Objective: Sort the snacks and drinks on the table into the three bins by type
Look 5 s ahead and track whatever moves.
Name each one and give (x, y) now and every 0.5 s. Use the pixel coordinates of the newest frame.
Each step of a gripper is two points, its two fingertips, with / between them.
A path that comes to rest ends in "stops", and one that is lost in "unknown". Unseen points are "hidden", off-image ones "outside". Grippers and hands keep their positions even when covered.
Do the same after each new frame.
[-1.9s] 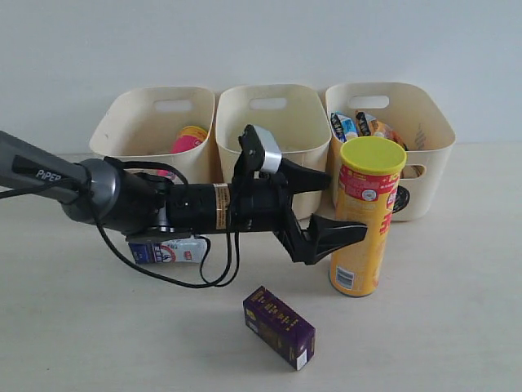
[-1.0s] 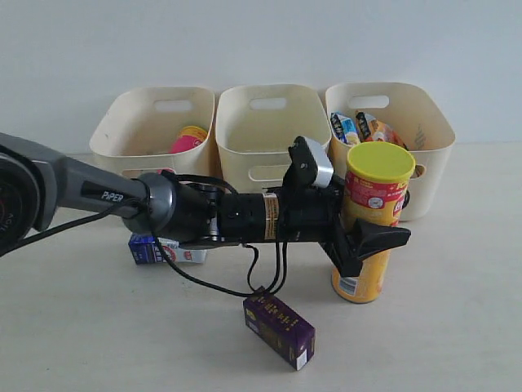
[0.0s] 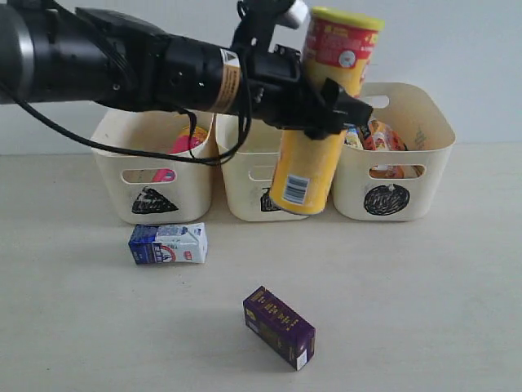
yellow chip can: (322, 110) (221, 79) (120, 49) (132, 47) (153, 87) (153, 119) (152, 130) (150, 141) (148, 152) hidden (148, 152)
robot's left gripper: (330, 97)/(367, 115) (159, 14)/(200, 41) (95, 18)/(138, 42) (126, 40)/(167, 51) (144, 81)/(181, 89) (137, 90)/(192, 101) (132, 69)/(180, 87) (138, 78)/(141, 80) (153, 108)/(155, 110) (230, 201)/(229, 205) (298, 245)/(263, 311)

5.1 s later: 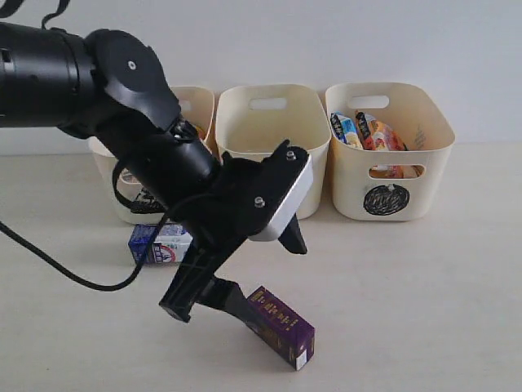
purple drink carton: (279, 327) (279, 327) (279, 327) (286, 288) (294, 249) (293, 196) (286, 136) (277, 113) (274, 144) (277, 175) (277, 181)
robot's left gripper: (303, 255)/(266, 323) (302, 309)/(264, 369) (310, 310)/(277, 365) (295, 326)/(274, 359) (297, 285)/(289, 307) (306, 138)/(312, 161) (282, 78)/(294, 95) (277, 105)/(289, 120) (264, 101)/(295, 138) (236, 108)/(237, 111) (185, 190)/(185, 194)

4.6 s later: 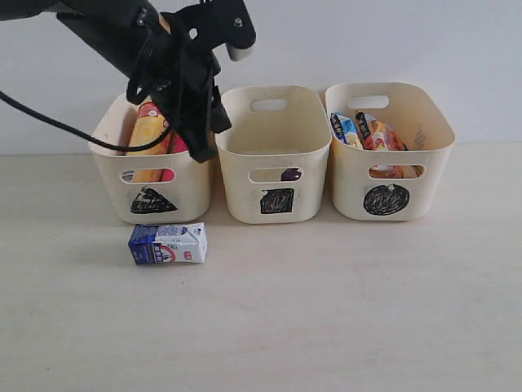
blue and white milk carton: (168, 243) (168, 243) (168, 243) (168, 243) (168, 243) (168, 243) (168, 243) (169, 242) (167, 222) (175, 232) (180, 218)
robot's left gripper: (224, 125)/(226, 128) (181, 194)/(181, 197) (166, 230)/(162, 264) (169, 225)/(166, 271) (174, 219)/(169, 267) (161, 226)/(157, 271) (172, 225)/(169, 270) (174, 236)/(173, 262) (172, 213)/(171, 240) (177, 229)/(178, 254) (187, 206)/(200, 225)

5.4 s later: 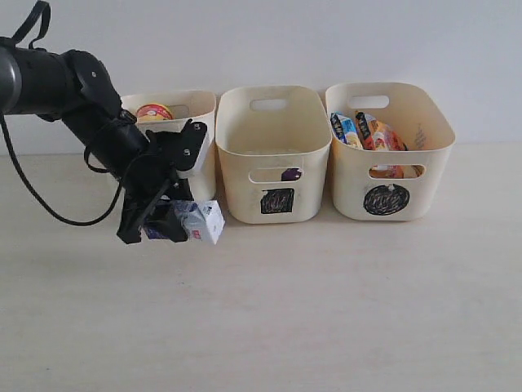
blue and white milk carton: (184, 220) (185, 204) (198, 172) (211, 140) (254, 80) (262, 97) (266, 123) (271, 148) (274, 168) stops
robot's left gripper: (194, 211)/(185, 239) (194, 197)/(188, 224) (195, 207)/(187, 233) (225, 133)/(226, 157) (251, 74)/(271, 93) (255, 91)/(277, 108) (257, 104)/(279, 119) (255, 76)/(274, 89) (166, 105)/(168, 107) (121, 121)/(124, 123) (47, 187)/(51, 188)

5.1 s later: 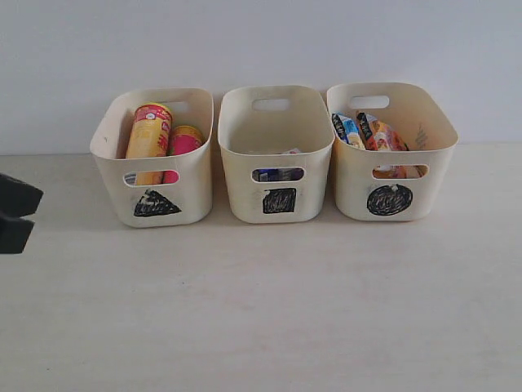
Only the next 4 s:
robot's left gripper: (31, 203)/(34, 205) outside outside outside outside outside stops

